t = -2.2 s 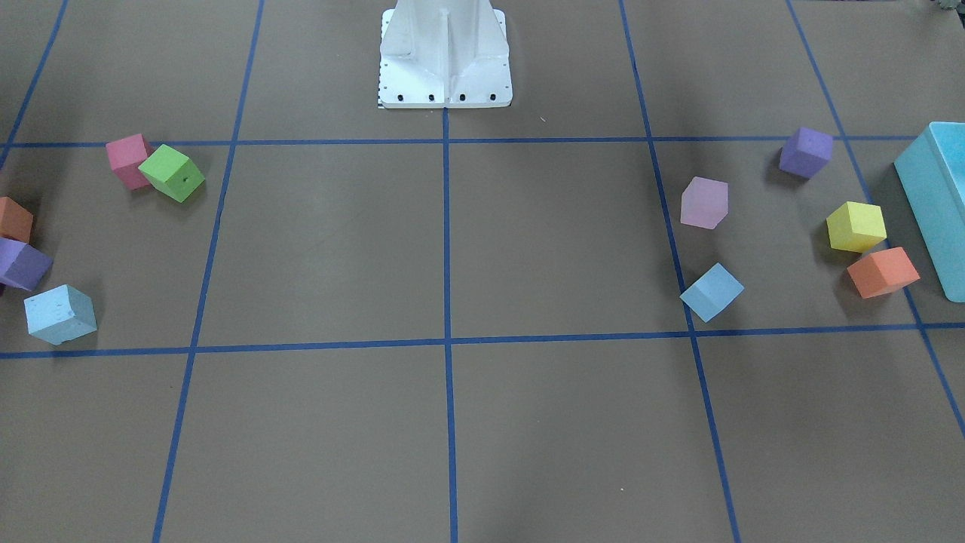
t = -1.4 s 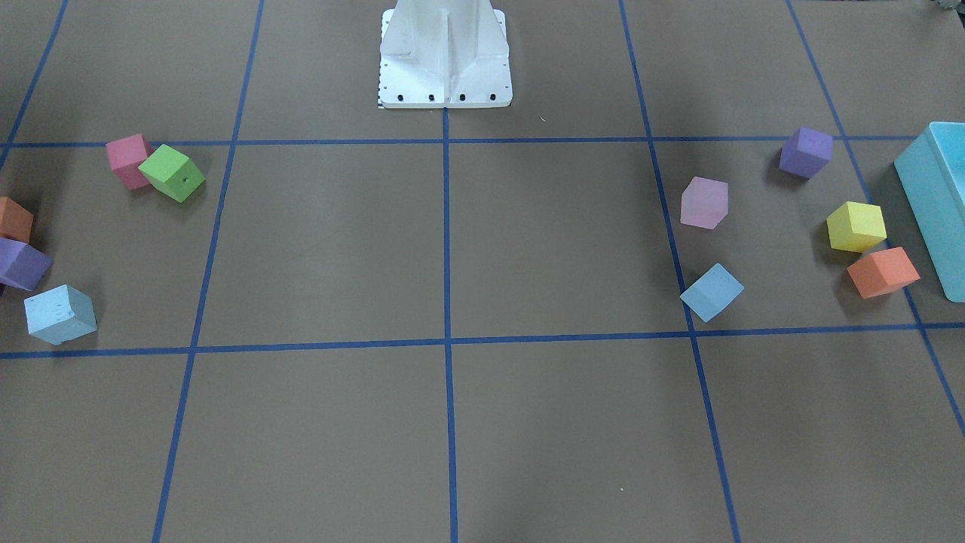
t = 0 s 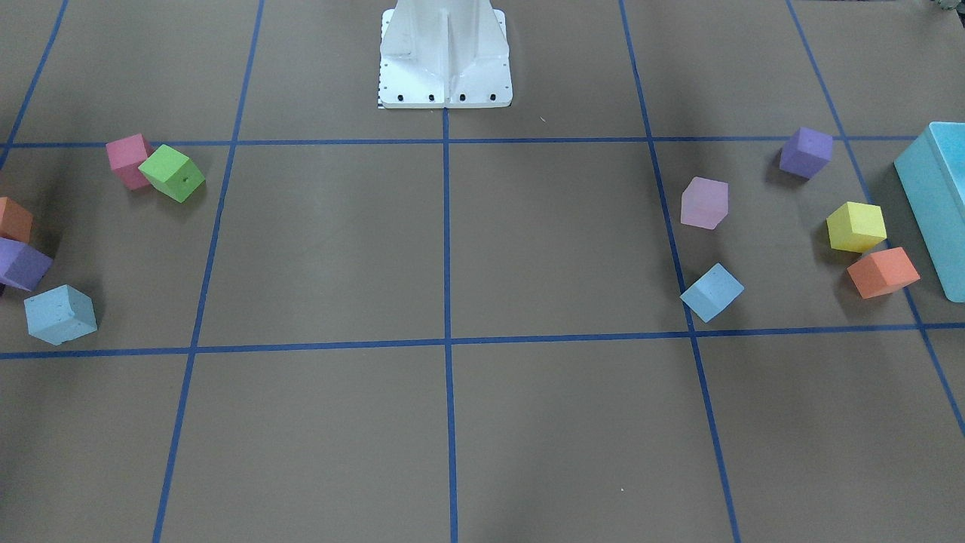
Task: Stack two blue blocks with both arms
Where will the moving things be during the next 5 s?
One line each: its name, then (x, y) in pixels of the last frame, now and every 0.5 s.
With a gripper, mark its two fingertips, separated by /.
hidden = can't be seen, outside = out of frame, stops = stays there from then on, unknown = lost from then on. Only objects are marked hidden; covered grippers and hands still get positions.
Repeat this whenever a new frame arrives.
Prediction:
light blue block: (60, 314) (59, 314) (58, 315) (58, 316) (58, 316) (66, 319) (148, 309) (288, 289) (377, 266) (438, 241) (451, 236)
robot's right gripper: outside (40, 280)/outside (67, 295)/(7, 318) (81, 299)/(21, 323) (86, 304)/(26, 326) (92, 315)/(51, 329) (123, 318)/(83, 332) (293, 299)/(256, 306) (440, 254)/(405, 254) (473, 242)/(439, 241) (470, 245)/(437, 244)

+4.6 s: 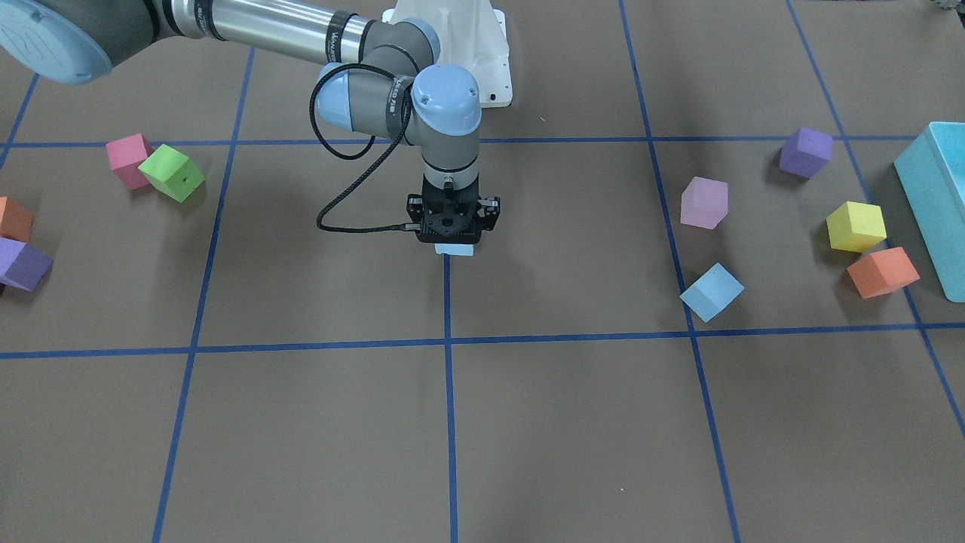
robot's left gripper: outside outside outside outside outside outside outside/(961, 206) (941, 259)/(880, 229) (877, 297)/(819, 260) (799, 326)/(749, 285) (764, 321)/(718, 281)
robot's right gripper: (472, 243)/(439, 242) (468, 246)/(435, 246) (464, 247)/(430, 248) (478, 243)/(427, 245) (460, 225)/(399, 230) (322, 241)/(253, 252) (142, 260)/(63, 282) outside outside outside outside

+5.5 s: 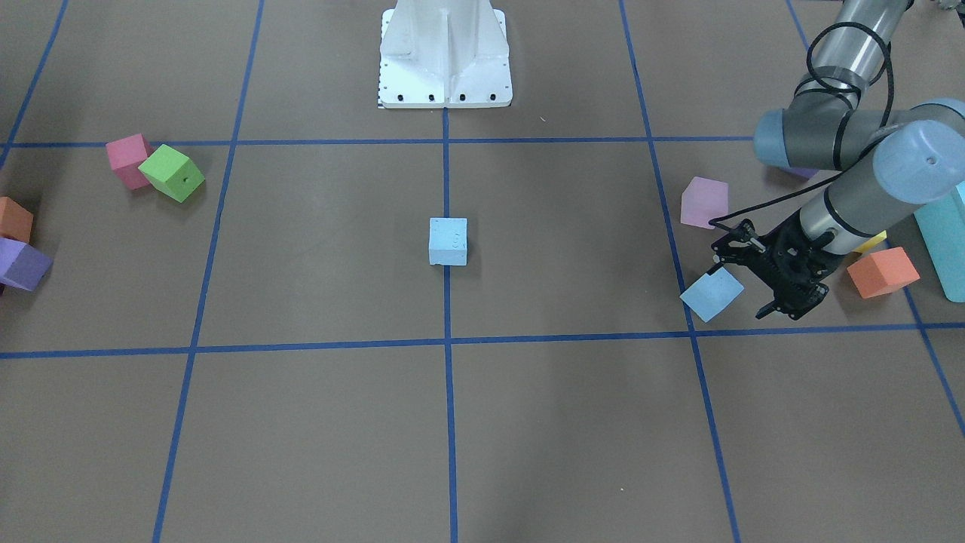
light blue block: (712, 291) (712, 291) (712, 291) (712, 291) (704, 292) (688, 293) (648, 285) (546, 251) (479, 223) (455, 215) (452, 218)
robot's left gripper: (751, 316)/(707, 276) (744, 310)/(702, 272) (738, 304)/(697, 267) (729, 304)/(689, 268) (722, 306)/(688, 275) (701, 304)/(678, 283) (623, 281)/(597, 266) (533, 249)/(503, 241) (491, 216)/(459, 212) (457, 216)/(426, 213) (461, 221)/(430, 218)

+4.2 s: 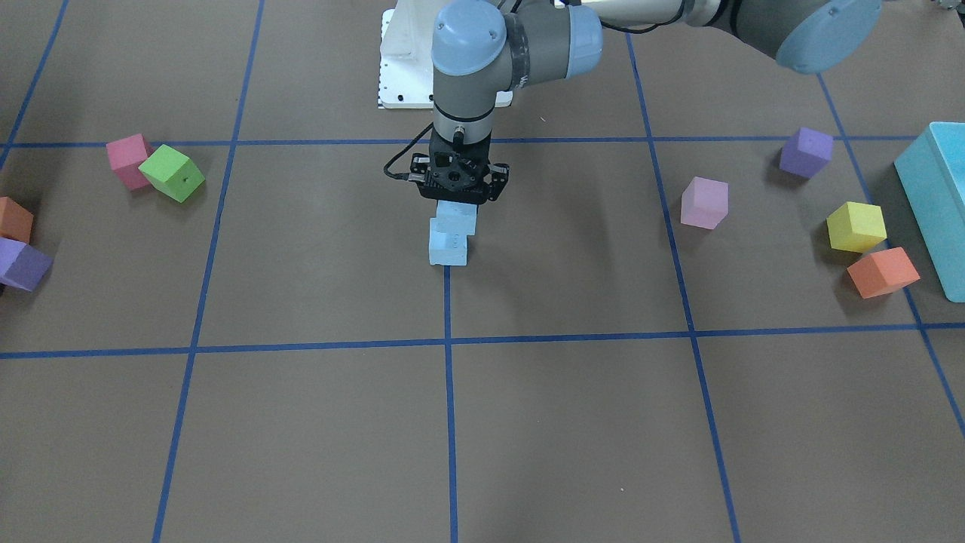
robot's left gripper: (472, 212)/(440, 208) (457, 219)/(426, 216) (464, 223)/(433, 220) (462, 224)/(431, 221) (461, 226)/(428, 222) (466, 228)/(427, 224) (471, 225)/(415, 218) (508, 211)/(448, 200) (647, 210)/(588, 190) (848, 220)/(783, 200) outside/(960, 193)

